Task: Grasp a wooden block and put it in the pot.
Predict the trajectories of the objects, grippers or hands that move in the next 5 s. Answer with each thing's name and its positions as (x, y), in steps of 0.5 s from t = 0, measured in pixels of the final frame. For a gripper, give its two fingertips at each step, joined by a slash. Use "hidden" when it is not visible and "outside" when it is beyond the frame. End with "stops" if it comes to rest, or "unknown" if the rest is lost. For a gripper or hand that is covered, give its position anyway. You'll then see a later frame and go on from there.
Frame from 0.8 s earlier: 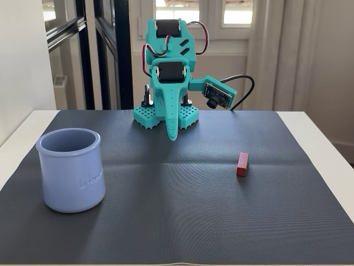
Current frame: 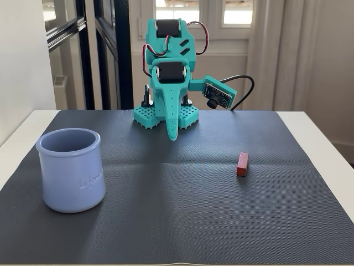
red wooden block: (242, 164) (242, 164) (242, 164) (242, 164) (242, 164) (244, 164) (244, 164) (246, 161) (222, 145) (181, 121) (126, 106)
gripper: (174, 138)/(174, 138) (203, 122)/(203, 122) (236, 126)/(235, 127) (257, 146)/(249, 147) (254, 154)/(241, 155) (264, 162)/(250, 162) (255, 166)/(242, 165) (252, 167)/(246, 166) (248, 146)/(242, 147) (184, 127)/(177, 127) (126, 107)/(118, 106)

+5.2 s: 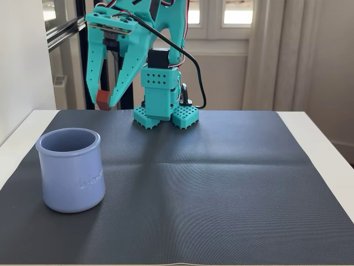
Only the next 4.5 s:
red wooden block: (103, 100) (84, 111) (72, 117) hidden hidden hidden hidden hidden hidden hidden
gripper: (108, 106)/(100, 104) (87, 126)/(80, 124) (70, 118)/(63, 116) (78, 120)/(69, 117) (81, 116)/(80, 116) (140, 69)/(140, 69) (187, 97)/(187, 96) (184, 129)/(184, 129) (181, 137)/(181, 137) (181, 137)/(181, 137)

